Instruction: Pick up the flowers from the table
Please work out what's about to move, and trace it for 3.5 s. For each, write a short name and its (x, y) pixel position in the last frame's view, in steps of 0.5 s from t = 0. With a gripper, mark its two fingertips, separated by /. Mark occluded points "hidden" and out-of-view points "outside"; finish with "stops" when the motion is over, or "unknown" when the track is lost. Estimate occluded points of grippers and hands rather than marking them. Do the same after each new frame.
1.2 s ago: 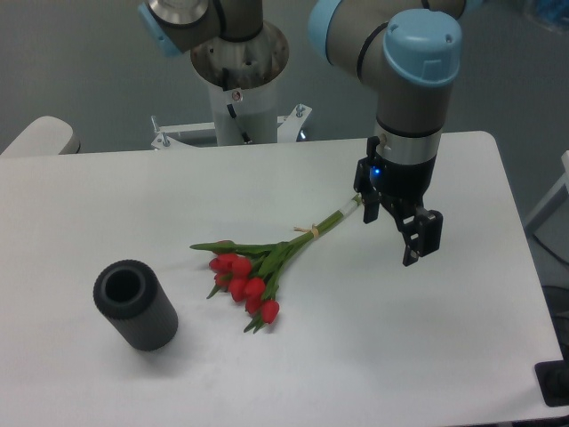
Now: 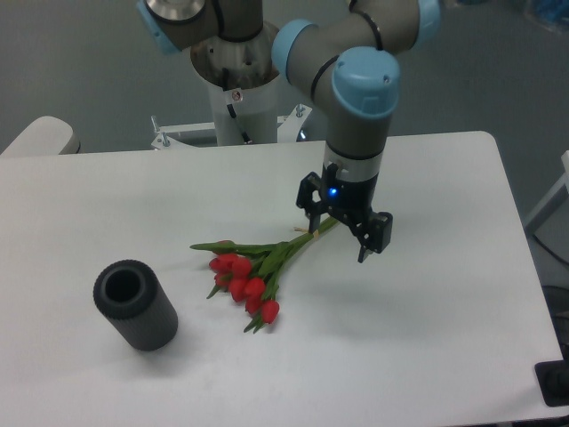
bouquet of red tulips: (264, 265) (264, 265) (264, 265) (265, 267) (266, 270) (265, 291) (259, 310) (257, 315)
gripper: (360, 258)/(314, 231) (335, 256)/(292, 231) (303, 252)/(267, 224) (298, 259)/(264, 232) (290, 258)/(281, 251) (293, 268)/(287, 263) (293, 293)/(286, 288) (295, 300)/(287, 294)

